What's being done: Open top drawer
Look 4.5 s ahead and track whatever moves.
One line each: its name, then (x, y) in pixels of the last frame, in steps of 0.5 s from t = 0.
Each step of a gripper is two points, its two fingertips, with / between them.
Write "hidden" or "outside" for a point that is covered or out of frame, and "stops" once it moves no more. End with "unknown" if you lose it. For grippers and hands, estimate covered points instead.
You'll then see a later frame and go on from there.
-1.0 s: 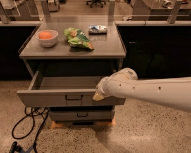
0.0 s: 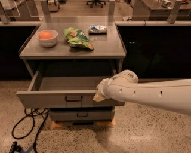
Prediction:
gray drawer with black handle: (73, 88) (73, 89) (73, 89) (72, 91) (71, 94) (71, 94) (71, 95) (70, 97) stops
robot gripper: (93, 100)/(97, 89) (94, 100)/(97, 89) (94, 100)/(97, 89) (96, 102)/(99, 92) (98, 106)/(101, 96) (99, 106)/(102, 96) (101, 108)/(104, 97) (101, 110)/(104, 100) (101, 111)/(105, 101) (102, 112)/(105, 101)

